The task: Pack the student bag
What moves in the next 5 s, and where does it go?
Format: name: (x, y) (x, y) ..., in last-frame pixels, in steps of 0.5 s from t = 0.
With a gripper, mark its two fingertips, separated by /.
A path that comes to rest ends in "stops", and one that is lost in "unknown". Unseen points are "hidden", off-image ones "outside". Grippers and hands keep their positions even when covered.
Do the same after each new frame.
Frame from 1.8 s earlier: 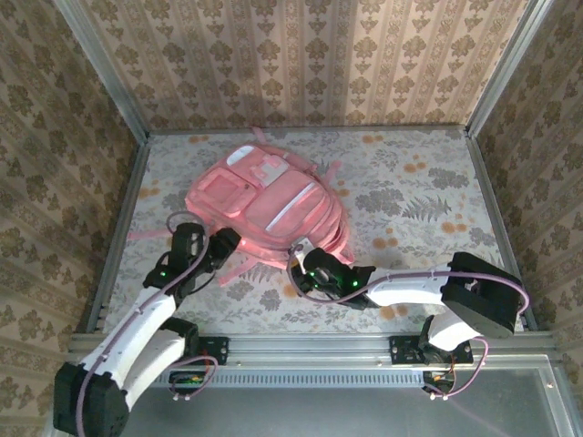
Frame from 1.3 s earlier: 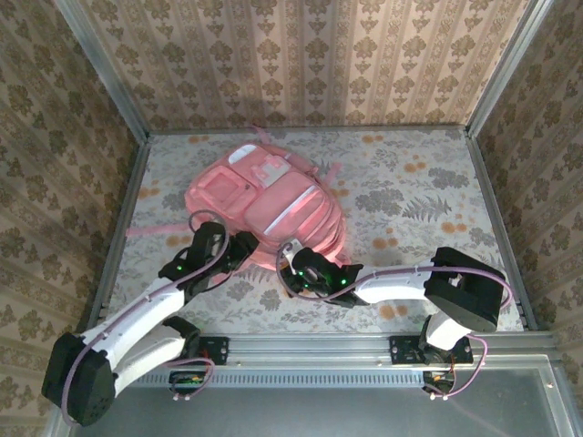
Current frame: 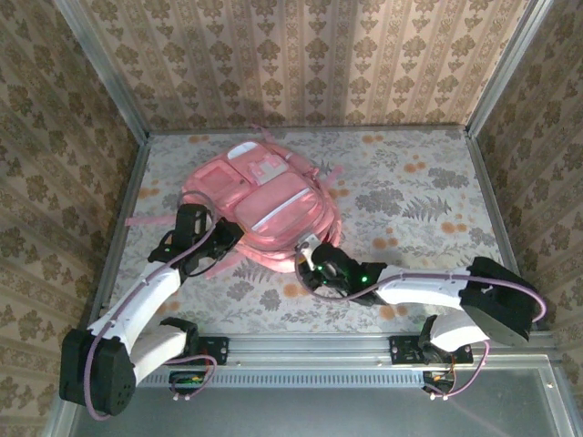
pink backpack: (264, 204) (267, 200) (291, 195) (293, 194) (292, 194) (291, 195) (287, 197) (285, 198) (278, 197) stops
robot's left gripper: (240, 233)/(242, 232) (243, 228)/(244, 226) (256, 209)/(264, 206) (240, 222)/(254, 211) (256, 245)/(266, 235) (256, 238)/(257, 238) (238, 232)/(238, 231) (227, 227)/(229, 225) (219, 226)/(230, 214) (245, 260)/(256, 249) (251, 259)/(255, 254)
robot's right gripper: (299, 263)/(300, 262) (321, 251)/(321, 251) (304, 269)/(305, 269) (277, 268)/(278, 267) (271, 266)/(272, 265) (279, 266)/(279, 265) (305, 262)/(306, 261) (315, 256)/(316, 256) (274, 264)/(275, 263) stops

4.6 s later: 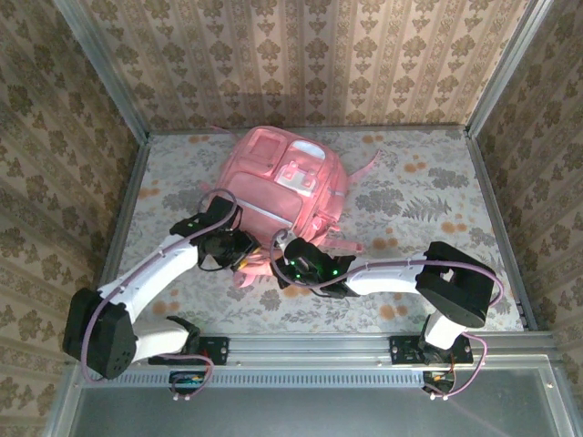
robot's left gripper: (246, 261)/(256, 250) (252, 256)/(254, 254) (245, 245)/(245, 245) (242, 242)/(242, 241) (244, 241)/(244, 241) stops
robot's right gripper: (272, 264)/(273, 264) (271, 266)/(272, 266) (276, 263)/(276, 263) (278, 268)/(285, 262) (269, 255)/(277, 251) (265, 253)/(271, 252) (261, 255)/(265, 254) (261, 255)/(261, 255) (268, 251)/(269, 251) (269, 251)/(270, 250) (261, 254)/(266, 253)

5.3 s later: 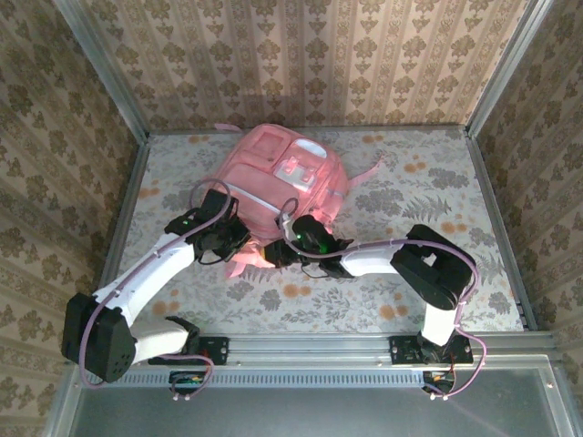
pink backpack: (273, 193) (279, 194) (278, 194) (276, 194) (275, 194) (278, 195) (288, 198) (302, 207) (308, 214) stops
robot's left gripper: (246, 240)/(247, 240) (252, 240)/(252, 239) (251, 239)/(252, 238) (246, 236)/(247, 236) (244, 238)/(244, 238) (251, 241)/(252, 241) (273, 244)/(273, 244) (312, 259)/(313, 258) (308, 256)/(337, 254) (216, 182)/(249, 187) (165, 215)/(197, 211)
robot's right gripper: (262, 253)/(263, 253) (276, 249)/(276, 249) (280, 248)/(281, 247) (292, 245)/(292, 245) (319, 240)/(320, 240) (333, 232)/(334, 232) (343, 226)/(356, 227) (371, 213)/(387, 216) (363, 209)/(397, 210) (354, 184)/(391, 181) (381, 181)/(416, 178)

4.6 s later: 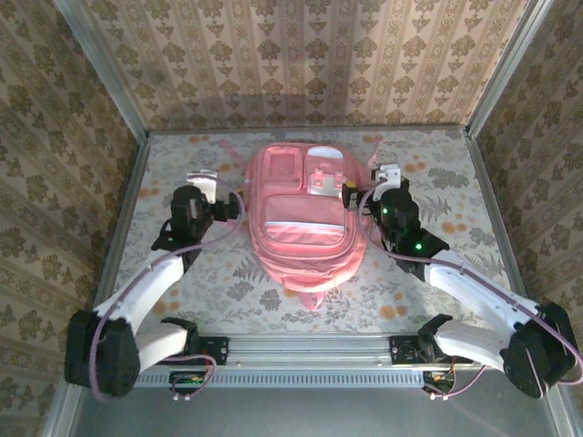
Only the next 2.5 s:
robot's left gripper: (202, 186)/(235, 190) (168, 222)/(199, 217) (179, 204)/(210, 205) stops
robot's right gripper: (351, 181)/(388, 177) (388, 184)/(422, 183) (403, 181)/(436, 185) (394, 213)/(425, 215) (388, 201)/(419, 200) (386, 201)/(417, 200)

